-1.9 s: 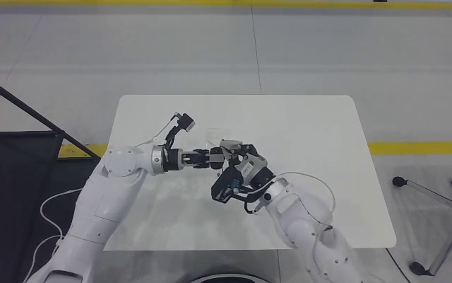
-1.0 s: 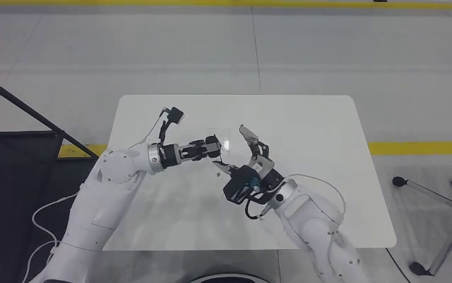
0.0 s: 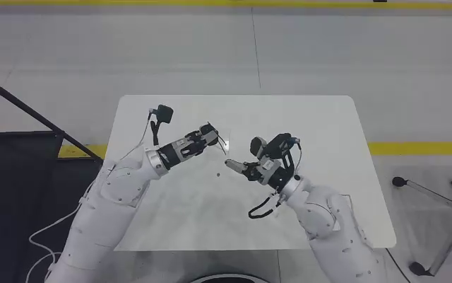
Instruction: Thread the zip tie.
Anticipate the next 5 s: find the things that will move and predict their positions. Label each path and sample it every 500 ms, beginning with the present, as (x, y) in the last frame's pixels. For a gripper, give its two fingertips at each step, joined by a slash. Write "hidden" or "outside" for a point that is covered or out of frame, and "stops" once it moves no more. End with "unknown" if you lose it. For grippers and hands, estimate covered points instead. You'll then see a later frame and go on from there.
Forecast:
black zip tie: (219, 139) (222, 140) (223, 141) (223, 141) (224, 141) (225, 141) (228, 138) (242, 133) (251, 132) (248, 136) (245, 141)
robot's left gripper: (218, 130)/(218, 131) (223, 133)/(223, 133) (223, 134)/(223, 134) (223, 135)/(224, 135) (224, 135)/(224, 135) (224, 135)/(224, 136) (218, 132)/(228, 141) (202, 131)/(207, 139) (200, 132)/(201, 136) (201, 134)/(190, 127) (205, 143)/(177, 126)
robot's right gripper: (226, 163)/(254, 140) (224, 157)/(238, 145) (225, 149)/(227, 147) (226, 148)/(226, 148) (225, 150)/(227, 148) (226, 149)/(226, 149) (231, 144)/(231, 144) (249, 138)/(249, 138) (255, 139)/(255, 139) (253, 143)/(253, 143) (249, 153)/(249, 153)

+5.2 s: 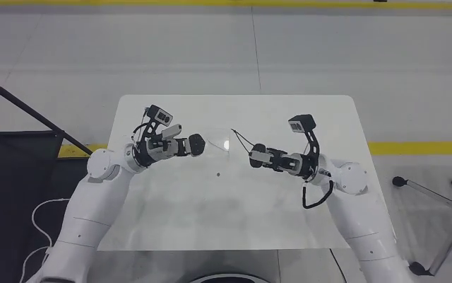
black zip tie: (244, 143) (238, 148) (235, 151) (235, 152) (234, 152) (233, 153) (237, 151) (241, 150) (244, 149) (240, 145) (230, 145)
robot's left gripper: (205, 143)/(177, 126) (217, 147)/(191, 123) (225, 144)/(214, 131) (227, 144)/(218, 132) (228, 143)/(220, 133) (225, 139)/(225, 139) (221, 138)/(221, 137) (217, 139)/(217, 139) (215, 139)/(215, 139) (223, 145)/(213, 135) (197, 138)/(190, 124)
robot's right gripper: (249, 153)/(249, 153) (240, 161)/(240, 161) (242, 160)/(242, 160) (241, 163)/(241, 163) (241, 163)/(240, 163) (240, 163)/(240, 163) (247, 162)/(247, 162) (268, 155)/(268, 155) (277, 152)/(277, 152) (260, 158)/(260, 158) (242, 157)/(242, 157)

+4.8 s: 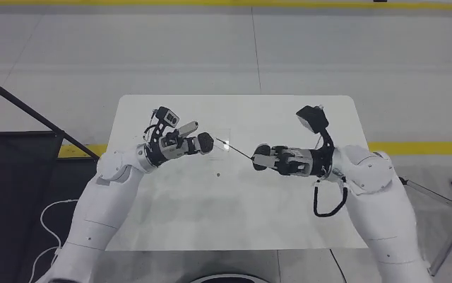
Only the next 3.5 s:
black zip tie: (237, 149) (220, 139) (219, 138) (220, 138) (222, 140) (219, 141) (215, 143) (213, 143)
robot's left gripper: (212, 141)/(194, 123) (175, 131)/(182, 125) (164, 127)/(172, 124) (152, 127)/(164, 118) (145, 129)/(156, 118) stops
robot's right gripper: (252, 157)/(252, 157) (233, 146)/(233, 146) (235, 138)/(235, 138) (232, 144)/(232, 144) (229, 146)/(229, 145) (223, 149)/(223, 148) (219, 151)/(219, 151) (215, 157)/(220, 144)

